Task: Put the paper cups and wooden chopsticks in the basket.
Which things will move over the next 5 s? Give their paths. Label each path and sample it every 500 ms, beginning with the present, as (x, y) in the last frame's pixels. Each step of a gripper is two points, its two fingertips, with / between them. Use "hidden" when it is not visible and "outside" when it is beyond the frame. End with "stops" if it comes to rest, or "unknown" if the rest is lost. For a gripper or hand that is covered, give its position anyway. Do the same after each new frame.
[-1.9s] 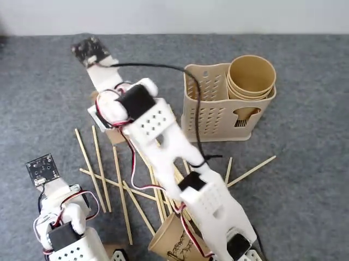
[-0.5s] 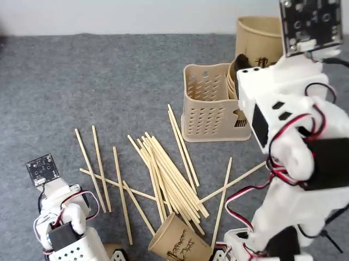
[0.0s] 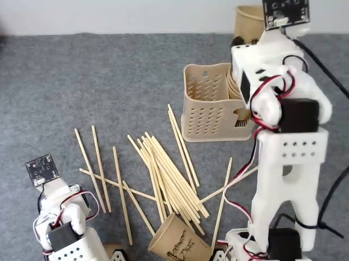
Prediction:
brown paper cup: (257, 37) (260, 50) (257, 64) (251, 81) stops
brown paper cup: (180, 243) (180, 243) (180, 243) (180, 243) (180, 243) (180, 243) (176, 243) (173, 243) (167, 226) (169, 150) (212, 67)
right gripper: (238, 38)/(275, 39) (242, 49)/(276, 51) (241, 61)/(278, 61) (233, 73)/(273, 71) (198, 134)/(232, 124) (166, 191)/(193, 175) (163, 204)/(187, 189) (159, 218)/(182, 204) (161, 211)/(177, 200) (184, 139)/(191, 135) (232, 62)/(239, 60)

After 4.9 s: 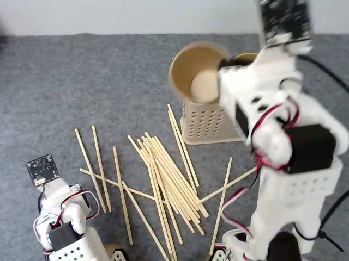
brown paper cup: (201, 73) (242, 48) (258, 44) (257, 53) (255, 66) (252, 78) (252, 78) (252, 78) (252, 78) (252, 79) (252, 83)
right gripper: (222, 64)/(229, 61) (261, 57)/(267, 56) (275, 58)/(281, 58) (273, 63)/(282, 63) (269, 68)/(281, 69) (264, 73)/(279, 74) (261, 80)/(270, 80) (262, 78)/(267, 78) (258, 81)/(263, 81) (259, 81)/(263, 80) (255, 84)/(259, 84)

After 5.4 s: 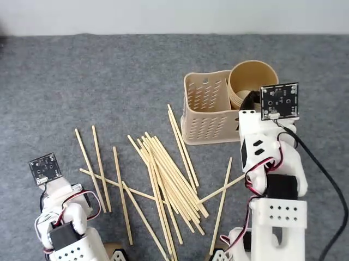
wooden chopstick: (166, 185) (166, 185) (166, 185) (166, 185) (165, 185) (162, 185) (149, 144) (136, 104) (151, 67) (182, 47) (206, 45)
wooden chopstick: (171, 191) (171, 191) (171, 191) (171, 191) (169, 192) (166, 191) (151, 152) (138, 114) (152, 75) (183, 53) (207, 50)
wooden chopstick: (177, 193) (177, 193) (177, 193) (177, 193) (174, 194) (170, 196) (163, 174) (185, 193) (195, 204) stops
wooden chopstick: (154, 174) (154, 174) (154, 174) (154, 174) (156, 175) (158, 175) (157, 165) (162, 165) (154, 166) (147, 166) (147, 166)
wooden chopstick: (161, 209) (161, 209) (161, 209) (161, 209) (162, 209) (162, 212) (157, 214) stops
right gripper: (251, 92)/(256, 91) (216, 124)/(225, 121) (174, 157)/(189, 149) (150, 178)/(167, 166) (151, 179)/(162, 171) (153, 176)/(158, 172) (148, 150)/(153, 146) (137, 118)/(143, 115) (149, 75)/(156, 73) (177, 48)/(185, 46) (201, 43)/(210, 42)

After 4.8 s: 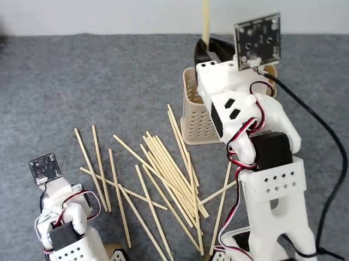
wooden chopstick: (206, 42) (206, 49) (205, 68) (202, 78) (200, 89) (198, 95) stops
wooden chopstick: (207, 48) (207, 54) (206, 71) (204, 80) (202, 90) (200, 95) stops
wooden chopstick: (182, 176) (182, 176) (182, 176) (182, 176) (182, 176) (182, 176) (182, 176) (179, 175) (172, 161) (162, 133) (143, 109)
wooden chopstick: (173, 172) (173, 172) (173, 172) (173, 172) (173, 172) (173, 172) (173, 172) (175, 172) (170, 162) (161, 138) (142, 114)
wooden chopstick: (195, 204) (195, 204) (195, 204) (195, 204) (195, 204) (195, 204) (195, 204) (195, 205) (192, 207) (188, 209) (183, 212)
right gripper: (201, 40)/(209, 39) (202, 48)/(210, 47) (205, 65)/(222, 60) (189, 91)/(207, 85) (172, 117)/(192, 109) (163, 143)/(182, 135) (165, 167)/(180, 158) (169, 168)/(178, 163) (166, 158)/(172, 154) (157, 136)/(163, 132) (136, 110)/(144, 105)

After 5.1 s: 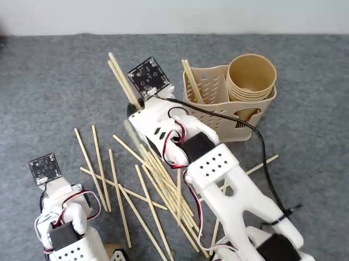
wooden chopstick: (139, 104) (139, 79) (194, 46) (201, 61) (202, 94) stops
wooden chopstick: (138, 109) (138, 84) (193, 51) (199, 65) (195, 95) stops
wooden chopstick: (183, 145) (183, 145) (183, 145) (183, 145) (183, 145) (183, 145) (183, 145) (183, 145) (183, 147) (168, 139) (149, 128)
wooden chopstick: (183, 153) (183, 153) (183, 153) (183, 153) (183, 153) (183, 153) (183, 153) (183, 153) (183, 153) (169, 145) (152, 134)
wooden chopstick: (179, 177) (185, 177) (185, 177) (185, 177) (185, 177) (185, 177) (185, 177) (185, 177) (188, 177) (182, 176) (173, 174)
right gripper: (131, 105)/(140, 99) (129, 77)/(140, 71) (184, 34)/(197, 31) (193, 51)/(203, 48) (198, 63)/(223, 55) (184, 114)/(206, 107) (178, 154)/(197, 145) (175, 159)/(191, 151) (179, 155)/(187, 151) (169, 149)/(175, 145) (154, 141)/(160, 138)

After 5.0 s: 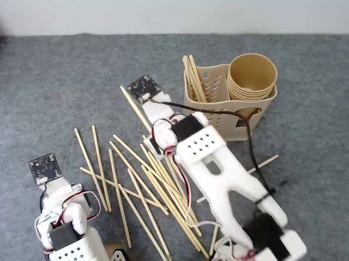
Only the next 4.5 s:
wooden chopstick: (149, 128) (167, 102) (184, 76) (195, 70) (200, 77) (206, 84) (208, 87) stops
wooden chopstick: (152, 134) (169, 108) (186, 83) (193, 76) (193, 83) (193, 90) stops
wooden chopstick: (173, 174) (161, 182) (149, 189) (145, 192) stops
wooden chopstick: (147, 166) (147, 166) (147, 166) (147, 166) (147, 166) (147, 166) (147, 166) (147, 166) (149, 163) (152, 158)
right gripper: (154, 141)/(160, 138) (168, 110)/(175, 106) (181, 78)/(190, 75) (189, 70)/(201, 66) (193, 77)/(209, 73) (197, 84)/(218, 80) (185, 113)/(205, 106) (162, 156)/(179, 146) (155, 170)/(168, 161) (158, 166)/(166, 160)

